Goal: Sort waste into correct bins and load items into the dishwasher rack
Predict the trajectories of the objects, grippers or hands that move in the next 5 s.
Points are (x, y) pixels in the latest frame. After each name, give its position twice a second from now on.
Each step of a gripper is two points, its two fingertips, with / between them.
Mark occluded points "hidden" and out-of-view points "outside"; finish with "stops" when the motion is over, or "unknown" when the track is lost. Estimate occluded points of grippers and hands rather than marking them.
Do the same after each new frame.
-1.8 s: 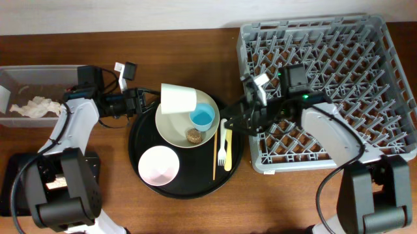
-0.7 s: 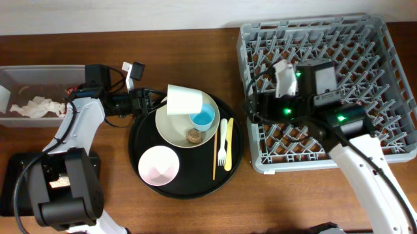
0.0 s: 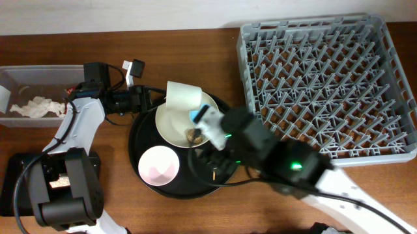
white cup: (183, 96) (183, 96) (183, 96) (188, 92) (194, 88) (195, 84) (202, 80) (251, 81) (315, 83) (309, 76) (278, 86)
robot's left gripper: (173, 95)/(173, 95) (173, 93)/(173, 93) (173, 93)/(173, 93) (185, 84)/(185, 84) (187, 84)/(187, 84) (187, 83)/(187, 83) (178, 79)/(177, 79) (144, 83)/(145, 77) (115, 112)/(132, 93) stops
robot's right gripper: (199, 150)/(218, 125) (213, 118)/(216, 104) (213, 93)/(227, 90) (208, 89)/(219, 87) (206, 96)/(213, 84) (198, 96)/(202, 85) (199, 97)/(201, 89) (266, 79)/(274, 78) (322, 91)/(341, 95) (307, 77)/(324, 79) (271, 89)/(287, 88)

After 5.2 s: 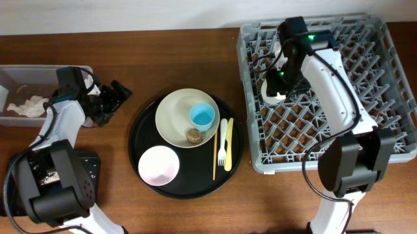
white cup: (273, 92) (272, 94) (269, 97) (266, 99) stops
blue cup: (202, 116) (202, 116) (202, 116) (202, 116) (202, 116) (202, 116) (202, 116) (173, 83) (194, 82) (213, 70) (219, 72)
robot's left gripper: (114, 113)/(131, 93) (114, 113)/(131, 93) (114, 113)/(131, 93) (114, 113)/(131, 93) (126, 88)/(149, 71) (169, 112)/(186, 106) (188, 120)/(198, 118) (162, 81)/(162, 81) (184, 82)/(184, 82) (206, 64)/(206, 64) (218, 68)/(218, 68)
robot's right gripper: (270, 94)/(286, 92) (269, 96)/(285, 95) (264, 100)/(287, 97) (271, 84)/(306, 80) (272, 86)/(306, 82) (271, 87)/(305, 84) (271, 87)/(305, 84) (252, 89)/(281, 86) (225, 84)/(226, 76) (228, 83)/(231, 75) (224, 87)/(226, 76)

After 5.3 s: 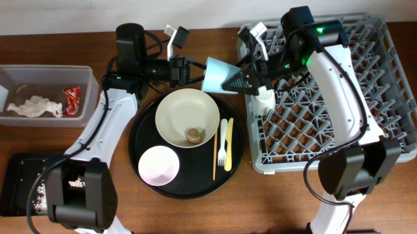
blue cup: (221, 76) (236, 72) (278, 73) (312, 94) (299, 121) (298, 125) (295, 129) stops
robot's left gripper: (215, 73)/(215, 73) (207, 65)/(209, 68) (142, 97)/(152, 88) (138, 98)/(166, 91) (131, 95)/(163, 88) stops
robot's right gripper: (224, 86)/(226, 76) (225, 84)/(226, 77) (298, 70)/(311, 74) (307, 90)/(325, 94) (293, 121)/(310, 124) (290, 125)/(309, 129) (291, 129)/(308, 132) (280, 112)/(312, 117) (192, 117)/(218, 108) (203, 110)/(221, 105) (208, 112)/(221, 108)

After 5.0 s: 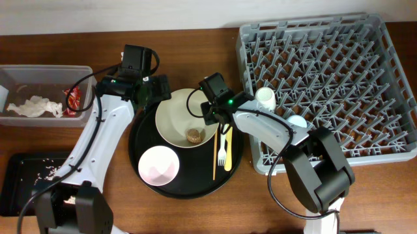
brown food ball: (194, 136) (194, 137) (194, 138) (195, 138) (195, 138) (195, 138) (180, 122) (131, 91) (67, 100) (58, 136) (54, 174)
robot's left gripper: (131, 95)/(163, 88) (131, 95)/(163, 88) (131, 95)/(163, 88) (131, 96)/(163, 89) (137, 94)/(168, 88) (185, 125)/(204, 125) (187, 137)/(197, 137) (78, 84)/(87, 78) (54, 101)/(62, 95) (37, 118)/(45, 109) (39, 196)/(43, 186)
robot's right gripper: (208, 112)/(221, 108) (218, 113)/(219, 112) (217, 113)/(217, 113) (202, 110)/(224, 105) (258, 92)/(292, 92) (289, 90)/(323, 97) stops

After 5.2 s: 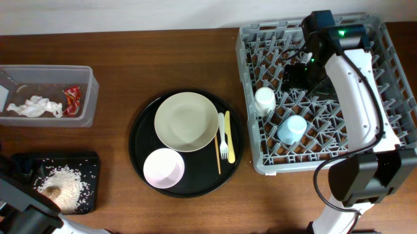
large beige bowl: (186, 122) (186, 122) (186, 122) (186, 122) (186, 122) (186, 122) (186, 122) (183, 125) (196, 97) (293, 82) (390, 66)
robot's left gripper: (34, 199)/(44, 178) (119, 121)/(140, 112) (149, 147)/(173, 144) (151, 144)/(168, 142) (98, 136)/(126, 118) stops
robot's right gripper: (289, 90)/(323, 97) (289, 91)/(323, 97) (289, 90)/(323, 97) (289, 90)/(323, 97) (222, 102)/(250, 100) (198, 112)/(214, 98) (201, 115)/(212, 106) (204, 111)/(204, 110) (207, 74)/(207, 74) (241, 70)/(241, 70) outside

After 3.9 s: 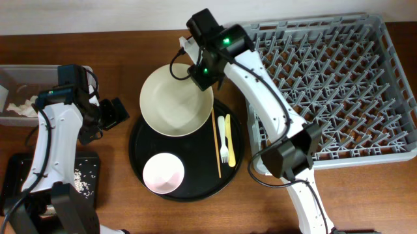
white cup: hidden hidden (265, 101) (265, 101) (263, 103) (260, 107) (259, 108) (259, 108) (257, 105) (253, 101) (258, 100)
blue cup: hidden hidden (292, 129) (292, 129) (291, 131) (290, 133) (291, 133) (291, 133) (286, 131) (280, 129) (286, 126)
large beige bowl: (177, 100) (273, 85) (370, 69) (379, 39) (358, 49) (315, 60) (296, 71) (293, 73) (293, 73) (292, 72) (296, 68)
grey dishwasher rack: (325, 94) (325, 94) (325, 94) (325, 94) (322, 94) (317, 94) (316, 94) (316, 94) (316, 93) (317, 93) (320, 90)
robot's right gripper: (201, 79)/(202, 78) (220, 80)/(220, 80) outside (385, 11)/(385, 11) (375, 44)/(375, 44) (296, 51)/(316, 37) (286, 65)/(319, 58) outside outside (241, 72)/(251, 68) (242, 79)/(242, 79)

